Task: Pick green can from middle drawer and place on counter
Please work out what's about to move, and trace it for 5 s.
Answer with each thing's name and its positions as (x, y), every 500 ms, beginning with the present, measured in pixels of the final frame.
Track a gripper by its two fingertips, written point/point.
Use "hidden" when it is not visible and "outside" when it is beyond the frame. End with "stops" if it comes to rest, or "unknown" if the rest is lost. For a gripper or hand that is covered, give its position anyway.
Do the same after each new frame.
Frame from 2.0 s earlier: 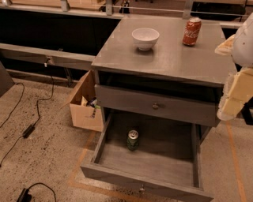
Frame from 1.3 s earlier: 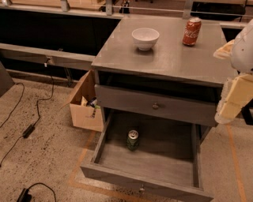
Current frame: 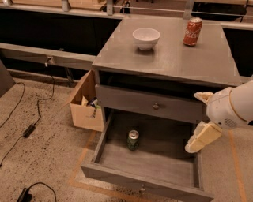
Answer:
robot gripper with cream fingers: (195, 95)/(189, 150) (190, 103)/(181, 152) (186, 107)/(177, 154) (184, 113)/(172, 156) (181, 124)/(163, 159) (179, 125)/(159, 157) (177, 127)/(155, 155) (171, 127)/(151, 156) (164, 128)/(145, 155) (157, 128)/(139, 153) (150, 128)/(134, 151)

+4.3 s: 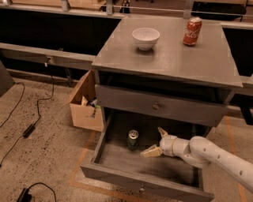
green soda can: (133, 140) (133, 140) (133, 140) (133, 140) (133, 140) (142, 139) (154, 138) (171, 133) (196, 110) (215, 86) (219, 70)
robot gripper with cream fingers: (159, 128)/(141, 154) (152, 128)/(136, 152) (145, 127)/(131, 149) (136, 129)/(126, 145) (132, 132)/(126, 142) (141, 130)/(135, 141) (153, 128)/(146, 139) (170, 122)/(162, 133) (196, 99)/(187, 109) (217, 75)/(207, 85) (220, 58)/(211, 69)

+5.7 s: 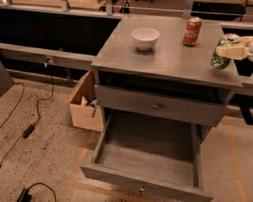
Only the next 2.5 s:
green soda can: (225, 51) (226, 45) (219, 47) (216, 51) (218, 53) (218, 53)
robot gripper with cream fingers: (226, 40)/(217, 50) (227, 35)/(218, 44) (220, 37)/(212, 45) (217, 37)/(207, 50) (219, 34)/(207, 55) (235, 35)/(224, 56)

